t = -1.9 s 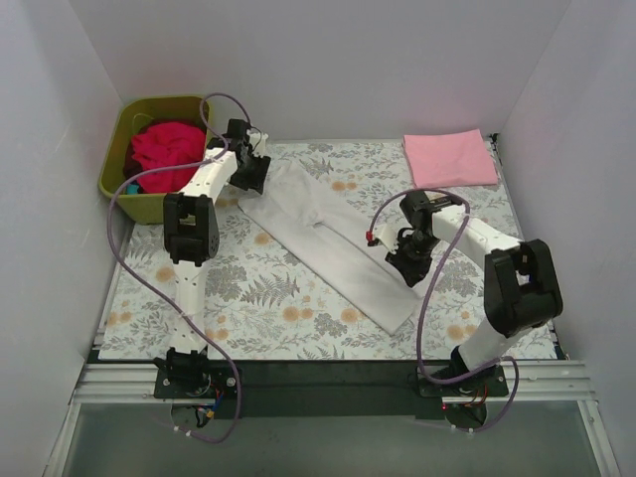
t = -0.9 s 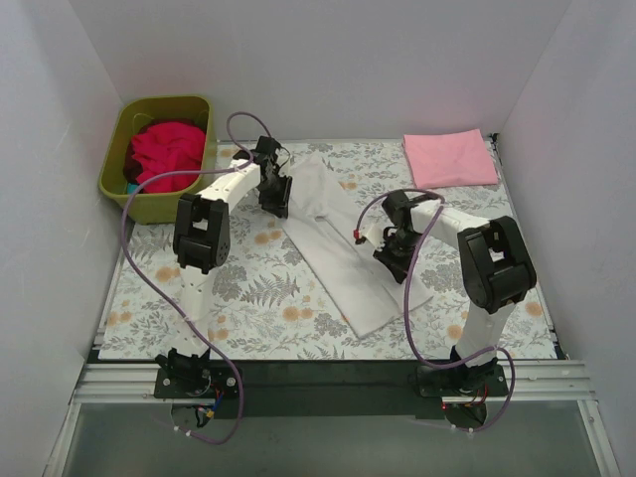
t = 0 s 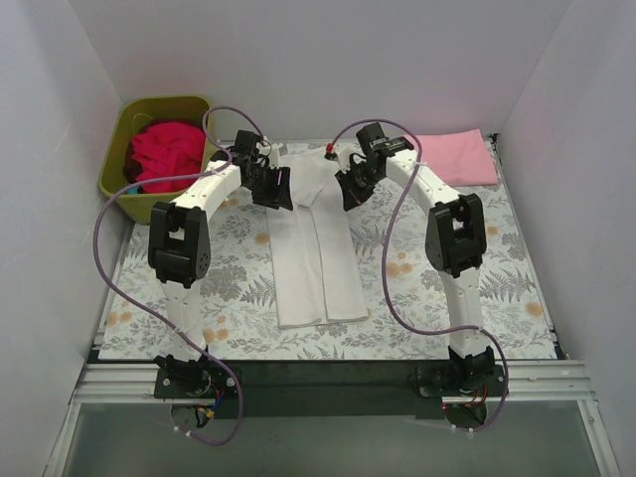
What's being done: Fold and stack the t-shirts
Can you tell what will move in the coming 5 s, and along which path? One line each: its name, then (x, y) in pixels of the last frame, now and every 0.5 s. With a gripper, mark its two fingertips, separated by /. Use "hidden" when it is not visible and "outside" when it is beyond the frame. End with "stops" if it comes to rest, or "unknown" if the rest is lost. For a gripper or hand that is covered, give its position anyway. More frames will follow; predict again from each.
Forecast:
white t-shirt: (315, 236) (315, 236) (322, 232) (332, 225) stops
robot's left gripper: (278, 207)/(292, 208) (275, 204)/(288, 205) (273, 202)/(286, 203) (275, 204)/(291, 204) (264, 165)/(290, 173) (271, 218)/(287, 250) (292, 307)/(293, 326) (297, 302)/(298, 316) (299, 303)/(299, 311) (299, 304)/(299, 306) (301, 303)/(301, 306)
robot's right gripper: (344, 210)/(344, 210) (335, 193)/(335, 193) (347, 195)/(347, 195) (360, 190)/(360, 190) (359, 145)/(381, 128) (365, 238)/(371, 204) (377, 311)/(374, 293) (373, 314)/(370, 302) (367, 305)/(367, 304) (369, 302)/(369, 302) (372, 299)/(372, 299)

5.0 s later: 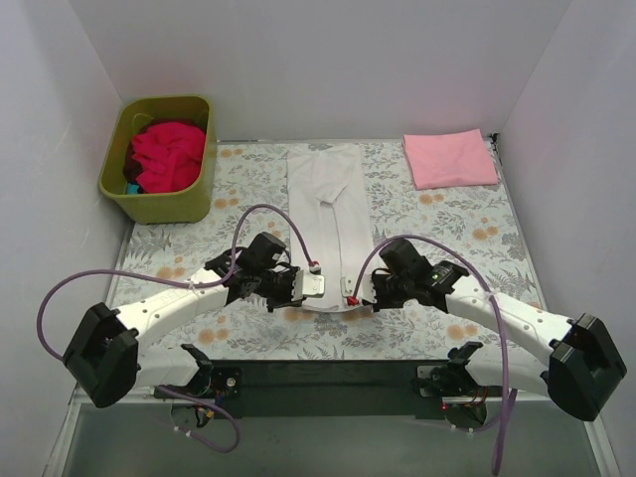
white t-shirt: (330, 229) (328, 224) (331, 217) (328, 212) stops
robot's left gripper: (301, 303)/(301, 306) (298, 279)/(298, 281) (296, 237)/(297, 239) (293, 215)/(293, 216) (289, 203)/(292, 213) (286, 209)/(292, 219) (308, 244)/(316, 245) (306, 273)/(314, 264) (313, 261)/(320, 255) (320, 266)/(331, 254) (311, 271)/(322, 256)
robot's right gripper: (372, 299)/(372, 299) (372, 281)/(372, 281) (367, 237)/(367, 237) (359, 212)/(359, 212) (356, 207)/(356, 192) (362, 206)/(363, 197) (349, 238)/(352, 232) (343, 263)/(346, 263) (342, 248)/(344, 248) (328, 252)/(337, 256) (333, 251)/(343, 256)

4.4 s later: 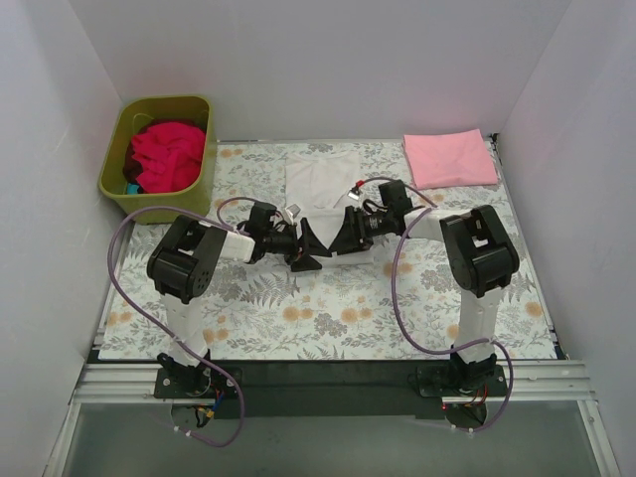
robot's left gripper: (321, 266)/(332, 255) (313, 270)/(324, 256) (310, 259)/(321, 247) (299, 264)/(308, 254) (298, 247)/(302, 253) (303, 268)/(304, 279) (302, 269)/(303, 276) (300, 266)/(301, 269) (298, 262)/(299, 271) (300, 265)/(300, 269) (298, 263)/(298, 265)
robot's right gripper: (329, 249)/(337, 251) (332, 252)/(342, 257) (337, 256)/(348, 258) (348, 260)/(357, 264) (366, 245)/(372, 233) (370, 267)/(371, 253) (369, 261)/(369, 258) (369, 260)/(369, 260) (370, 262)/(370, 262) (371, 262)/(371, 262) (370, 251)/(370, 251)

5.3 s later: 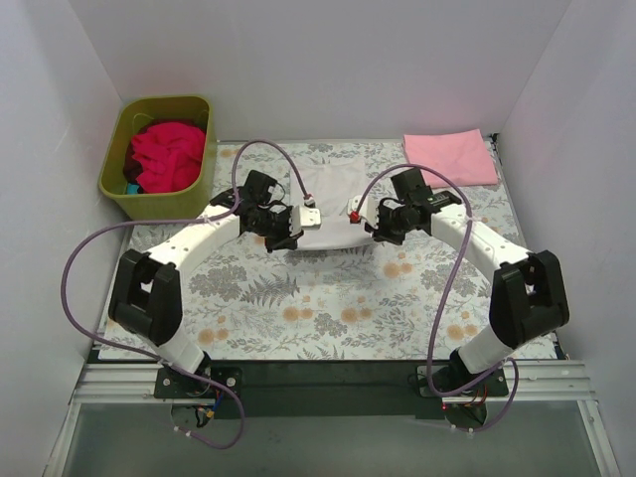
white t-shirt: (331, 205) (335, 251) (329, 257) (328, 265) (329, 290) (329, 291) (329, 292) (329, 290) (328, 285) stops
robot's left gripper: (297, 247)/(297, 249) (295, 258)/(295, 260) (293, 232)/(293, 233) (294, 259)/(294, 260) (299, 246)/(302, 257) (323, 259)/(325, 271) (332, 269)/(332, 272) (331, 269)/(331, 270) (333, 247)/(333, 248) (329, 239)/(330, 246) (323, 221)/(325, 232)
robot's right gripper: (375, 239)/(375, 239) (384, 266)/(384, 266) (370, 243)/(370, 243) (368, 260)/(368, 260) (367, 247)/(369, 241) (344, 242)/(345, 242) (333, 259)/(333, 259) (332, 269)/(332, 269) (332, 271)/(332, 271) (332, 271)/(332, 271) (337, 256)/(340, 254)

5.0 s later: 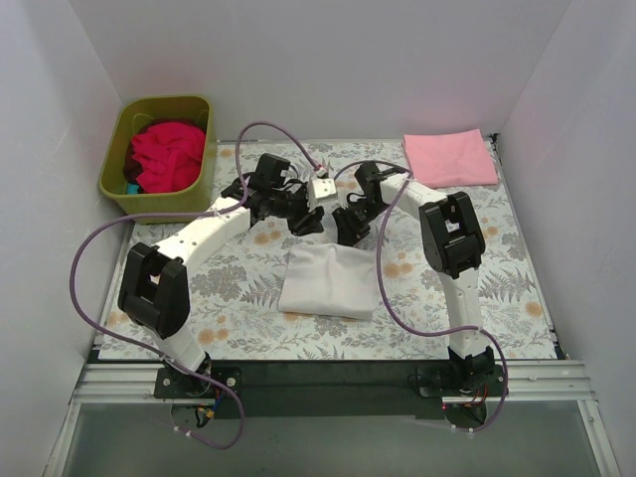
white t-shirt: (327, 281) (327, 281) (327, 281) (328, 281) (330, 279) (334, 269) (342, 256) (345, 249) stops
robot's left gripper: (321, 220)/(324, 230) (301, 231)/(307, 239) (299, 242)/(303, 247) (297, 241)/(301, 247) (301, 238)/(301, 239) (303, 236)/(304, 236) (304, 221)/(306, 223) (302, 200)/(319, 207) (318, 235)/(335, 224) (318, 230)/(331, 214) (323, 266)/(336, 246)
robot's right gripper: (338, 253)/(341, 251) (361, 240)/(369, 233) (369, 257)/(372, 255) (373, 257)/(373, 257) (376, 259)/(376, 259) (381, 249)/(381, 249) (380, 226)/(380, 226) (368, 200)/(385, 185) (348, 231)/(361, 233) (354, 216)/(364, 219) (353, 250)/(364, 264)

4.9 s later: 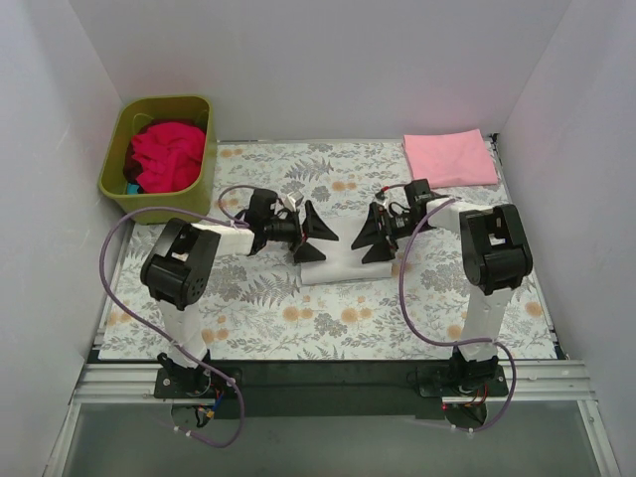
robot's left gripper: (325, 256)/(338, 237) (324, 259)/(337, 242) (331, 279)/(347, 262) (320, 280)/(337, 264) (317, 259)/(331, 244) (308, 257)/(322, 241) (315, 271)/(331, 255) (318, 254)/(333, 238) (317, 227)/(331, 210) (307, 217)/(321, 200) (311, 174)/(335, 192)
robot's right gripper: (351, 247)/(361, 260) (358, 240)/(367, 250) (350, 266)/(360, 279) (357, 261)/(368, 272) (329, 256)/(340, 267) (329, 264)/(339, 277) (348, 248)/(357, 259) (356, 236)/(366, 245) (353, 210)/(363, 218) (357, 201)/(368, 210) (390, 165)/(408, 163)

